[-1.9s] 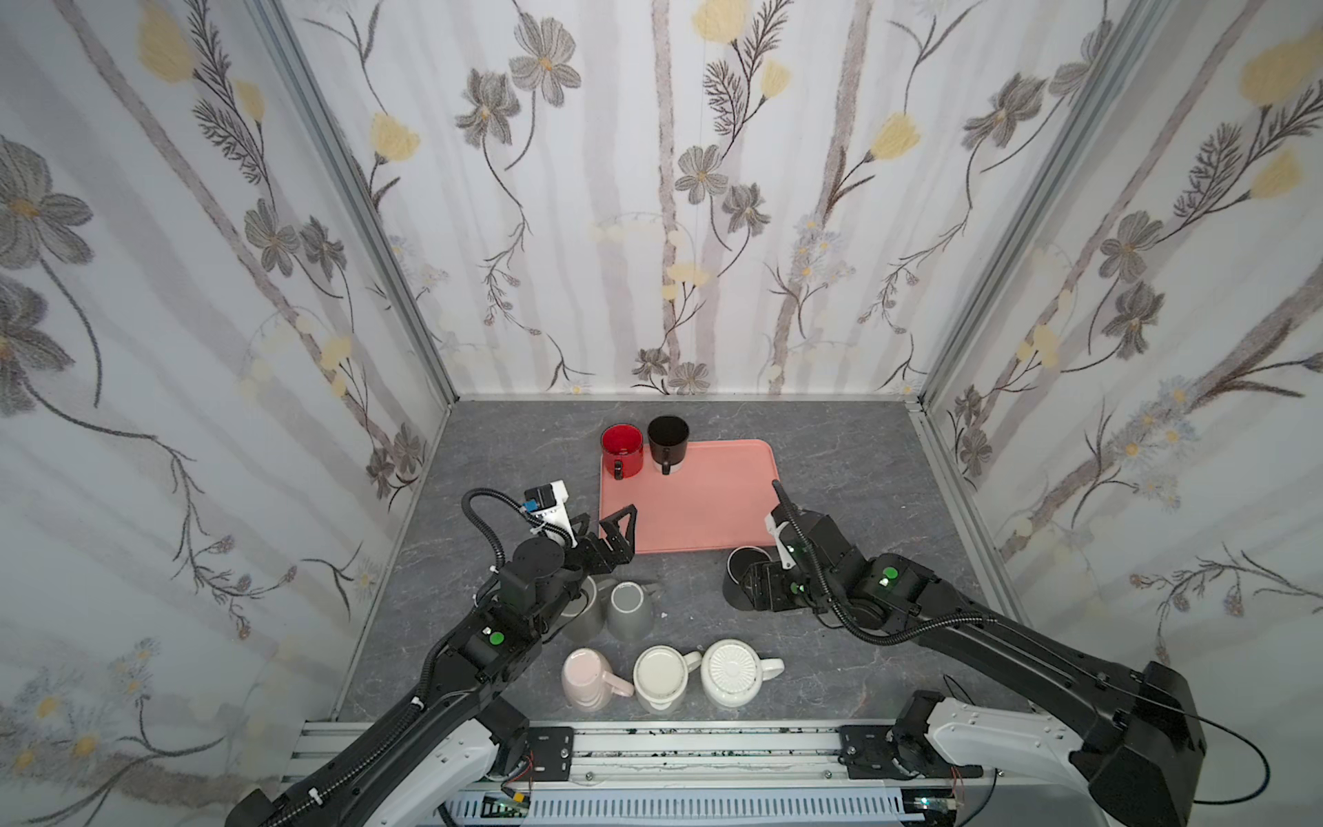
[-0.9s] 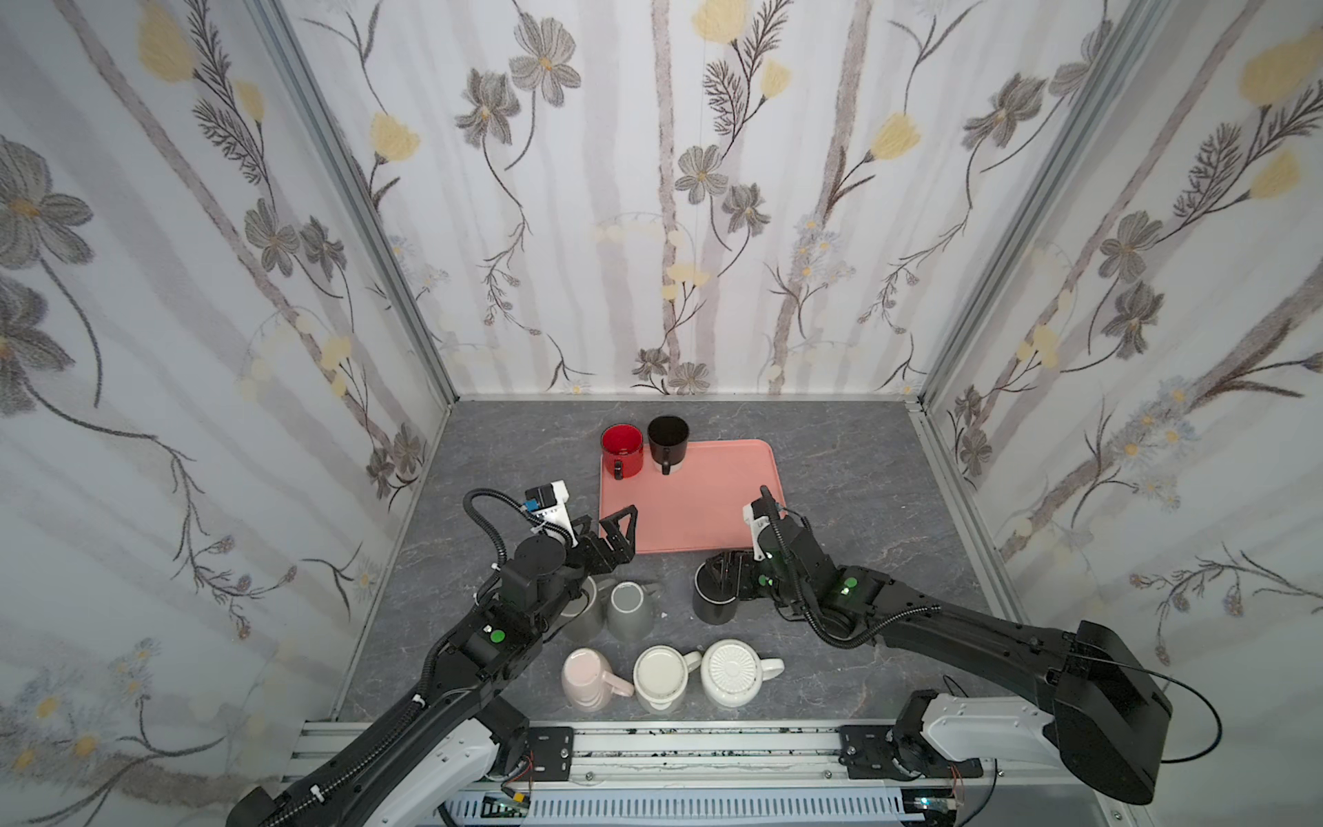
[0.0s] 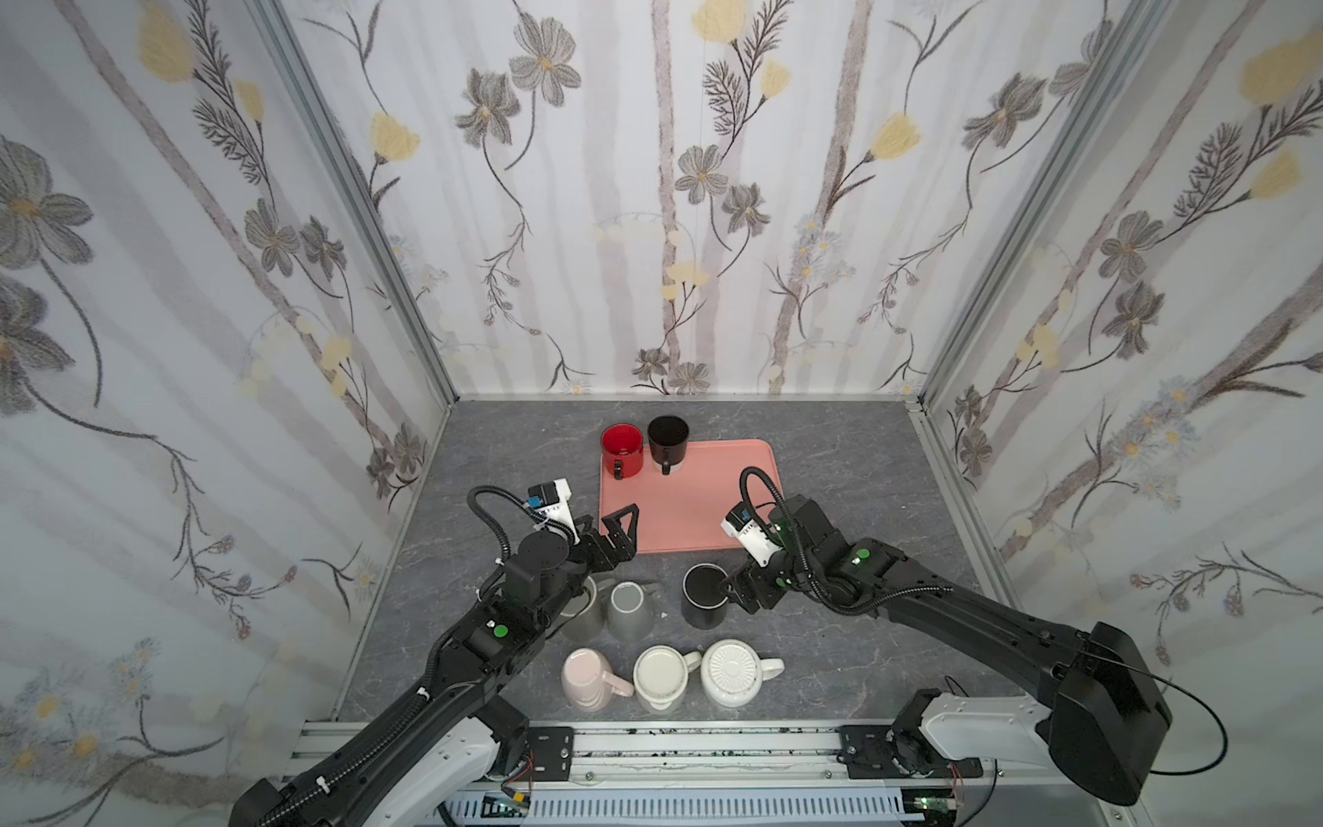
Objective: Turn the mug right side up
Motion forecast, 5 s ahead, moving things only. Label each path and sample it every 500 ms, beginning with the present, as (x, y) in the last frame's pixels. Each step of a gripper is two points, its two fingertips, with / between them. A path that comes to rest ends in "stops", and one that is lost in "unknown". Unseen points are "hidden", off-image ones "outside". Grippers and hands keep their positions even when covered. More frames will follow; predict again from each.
black mug: (705, 595) (707, 599) (709, 601) (707, 600) (679, 570) (674, 565) (677, 569) (680, 573) (749, 578) (764, 579) (765, 579)
robot's left gripper: (592, 518)/(636, 508) (590, 517)/(634, 507) (590, 519)/(633, 508) (589, 520)/(632, 509) (585, 518)/(628, 507) (584, 520)/(627, 509) (582, 521)/(625, 510) (580, 522)/(623, 511) (580, 523)/(623, 512) (643, 519)/(677, 521) (703, 571)/(734, 590)
robot's right gripper: (720, 584)/(747, 555) (716, 597)/(737, 572) (713, 610)/(736, 585) (699, 614)/(728, 584) (682, 586)/(714, 566) (669, 564)/(714, 550) (639, 564)/(689, 547) (664, 566)/(713, 550) (724, 574)/(776, 568) (760, 565)/(803, 567) (777, 566)/(818, 571)

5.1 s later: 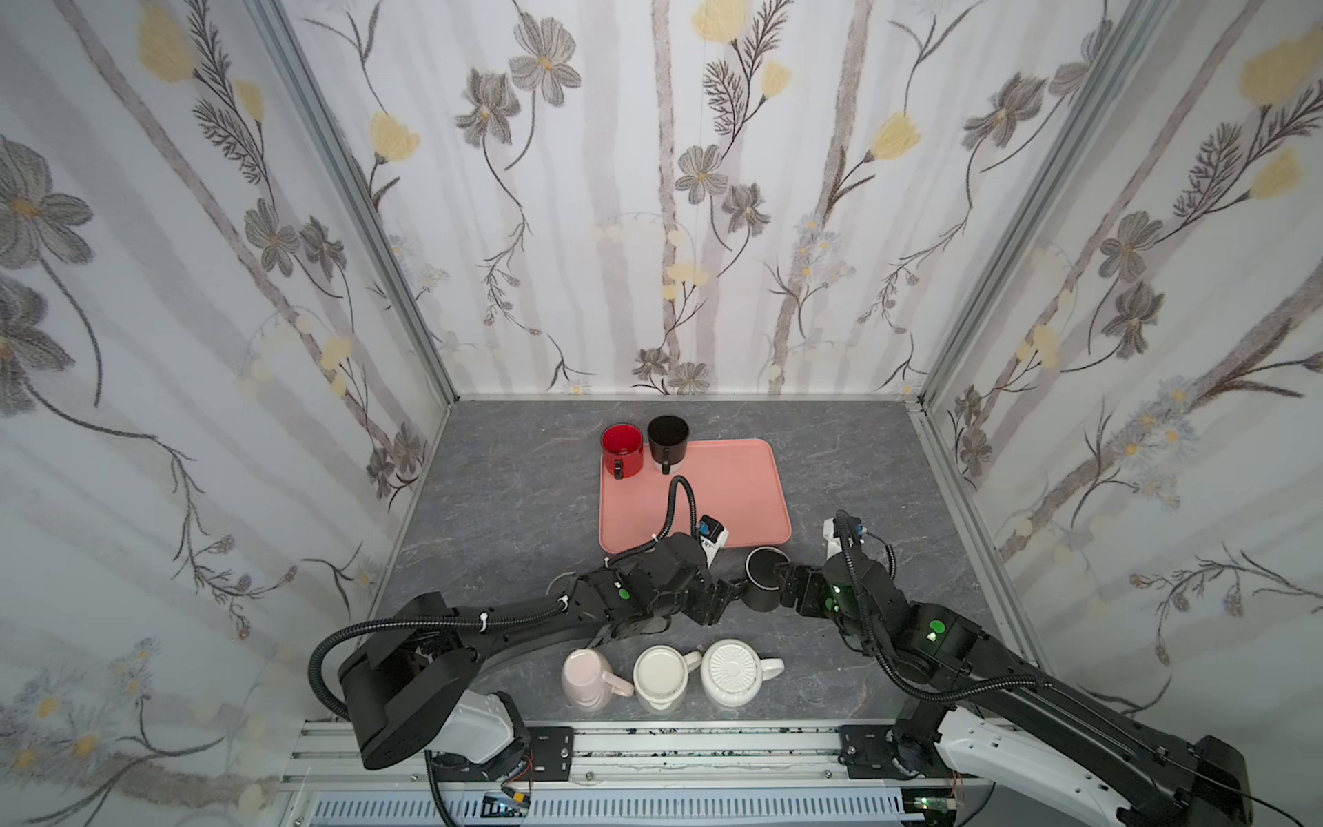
black mug: (765, 579) (765, 579) (767, 577) (761, 562) (740, 535) (717, 482) (714, 470) (716, 469) (719, 462) (721, 455) (719, 451)
robot's left gripper: (706, 574)/(736, 593) (725, 577)/(745, 595) (735, 578)/(746, 588) (737, 575)/(741, 579) (718, 554)/(723, 557) (696, 507)/(701, 510) (688, 503)/(691, 507) (685, 504)/(688, 508) (650, 493)/(677, 513) (602, 504)/(641, 514) (587, 510)/(628, 519)
robot's right gripper: (778, 565)/(818, 569) (787, 561)/(826, 566) (790, 561)/(829, 566) (791, 562)/(829, 567) (784, 556)/(817, 557) (746, 549)/(762, 537) (723, 548)/(720, 524) (711, 523)/(710, 522) (728, 510)/(728, 508) (733, 477)/(737, 476) (732, 461)/(736, 460)

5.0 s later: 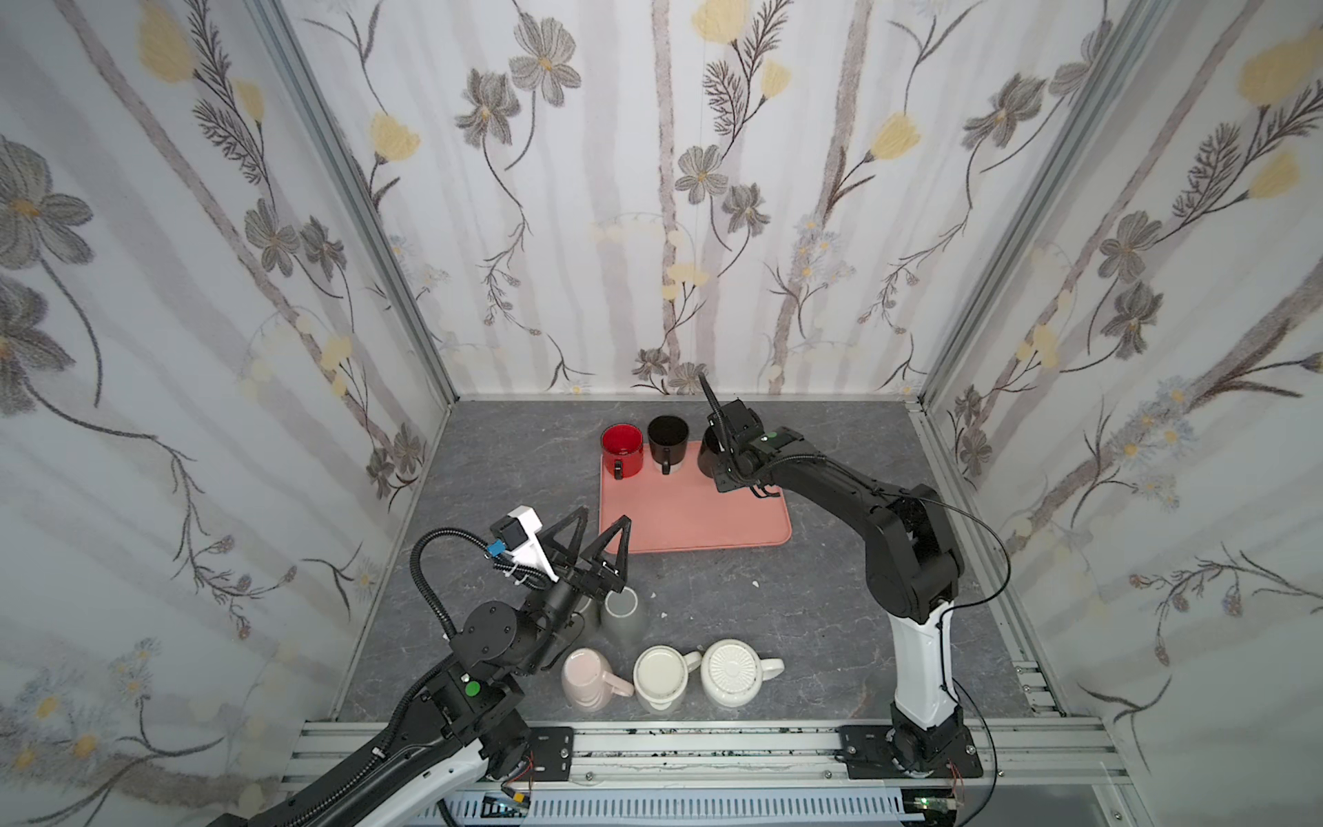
robot's right gripper: (732, 461)/(736, 460) (727, 454)/(731, 453) (726, 451)/(730, 450) (715, 448)/(741, 440) (714, 446)/(745, 441) (714, 451)/(737, 447) (724, 451)/(729, 451) (729, 453)/(733, 452) (722, 452)/(727, 451) (723, 455)/(752, 448) (721, 547)/(762, 526)

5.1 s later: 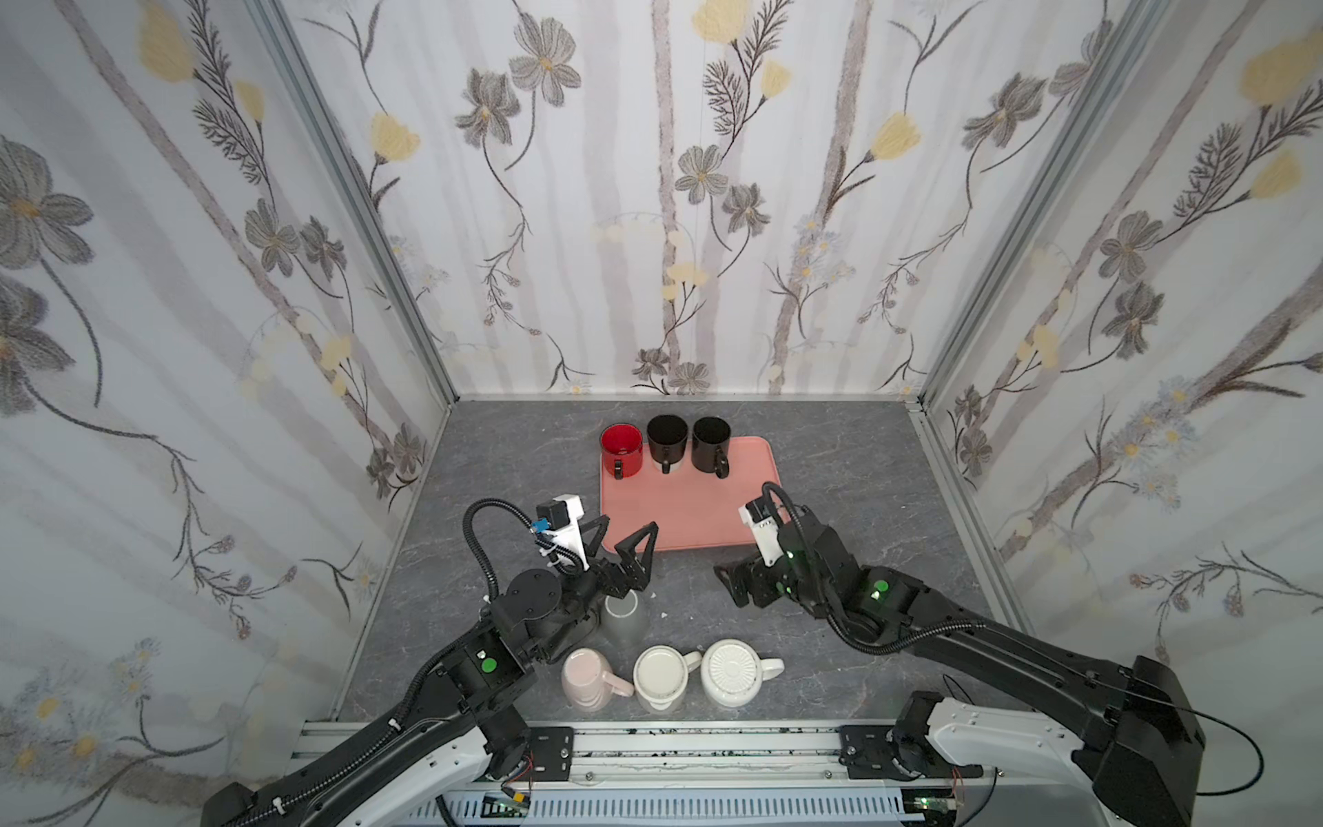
white mug: (734, 672) (732, 672) (735, 657) (730, 621) (713, 593) (708, 589) (706, 586) (712, 575) (715, 533) (701, 475) (670, 454)
robot's left gripper: (608, 519)/(655, 526) (617, 528)/(664, 533) (619, 529)/(665, 534) (618, 526)/(664, 532) (609, 526)/(656, 531) (610, 527)/(658, 531) (611, 528)/(658, 532) (615, 528)/(662, 532) (624, 523)/(668, 530) (633, 519)/(665, 531) (646, 510)/(660, 526)
robot's right gripper: (717, 566)/(756, 542) (701, 673)/(738, 629) (717, 694)/(757, 652) (720, 636)/(760, 614) (686, 599)/(731, 575) (710, 614)/(733, 600) (714, 604)/(722, 600) (728, 594)/(731, 593) (734, 564)/(737, 563) (722, 503)/(725, 502) (694, 501)/(695, 499)

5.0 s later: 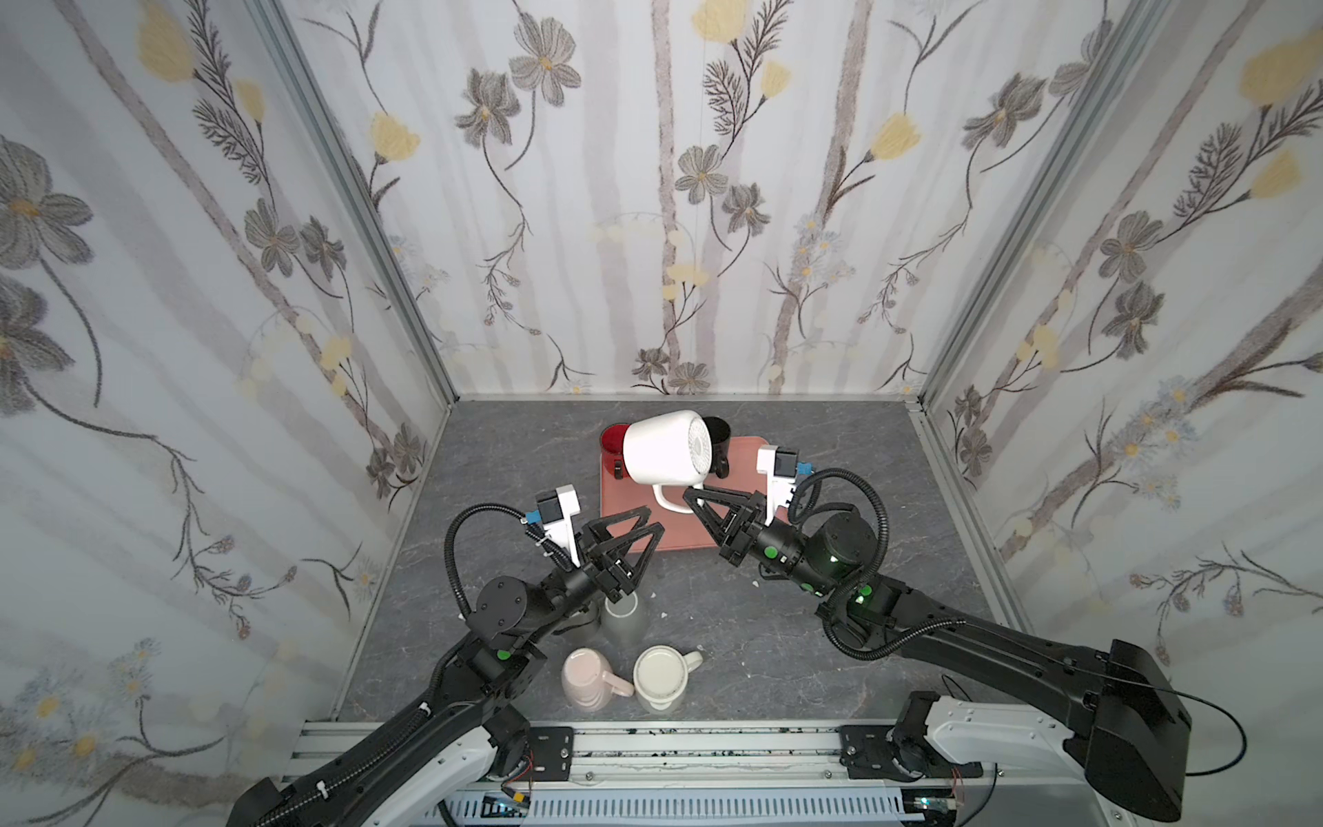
white mug: (668, 453) (650, 469) (650, 468) (645, 473) (629, 495) (626, 505) stops
robot's left gripper: (646, 509)/(659, 525) (649, 506)/(655, 514) (651, 505)/(653, 507) (639, 497)/(645, 497) (623, 521)/(629, 520) (625, 523)/(631, 522) (621, 531)/(627, 530) (619, 535)/(627, 534) (606, 514)/(638, 509) (593, 500)/(645, 486) (590, 513)/(639, 500)
robot's right gripper: (692, 503)/(694, 500) (677, 527)/(677, 525) (676, 522)/(676, 519) (709, 530)/(722, 516) (748, 526)/(765, 518) (771, 529)/(789, 523) (782, 526)/(800, 521) (785, 527)/(804, 523) (778, 531)/(798, 526) (691, 596)/(717, 571) (650, 684)/(678, 633)

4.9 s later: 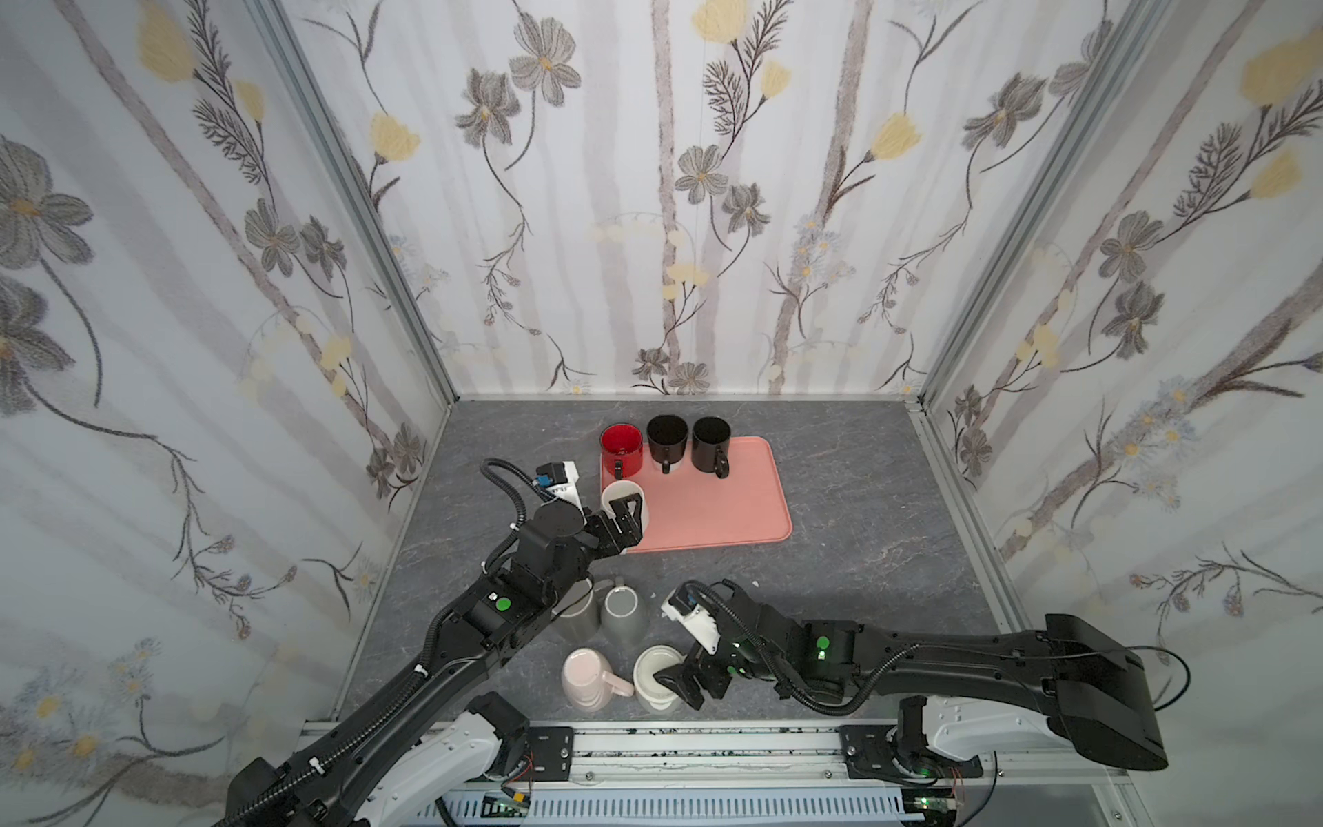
cream mug: (661, 676) (661, 676) (692, 633) (703, 626) (686, 639) (679, 641) (677, 637) (690, 602) (706, 523) (692, 474) (674, 467)
robot's left gripper: (591, 511)/(640, 498) (585, 522)/(633, 509) (583, 521)/(630, 509) (583, 527)/(631, 514) (584, 528)/(631, 516) (585, 530)/(632, 517) (586, 530)/(633, 518) (594, 526)/(639, 515) (608, 515)/(647, 508) (636, 511)/(658, 517) (649, 504)/(656, 515)
robot's right gripper: (657, 673)/(685, 625) (638, 696)/(668, 642) (664, 638)/(702, 608) (682, 631)/(721, 604) (675, 680)/(703, 649) (689, 660)/(705, 645) (691, 654)/(696, 649) (704, 638)/(707, 636) (723, 543)/(726, 542) (713, 502)/(715, 500) (686, 513)/(687, 511)

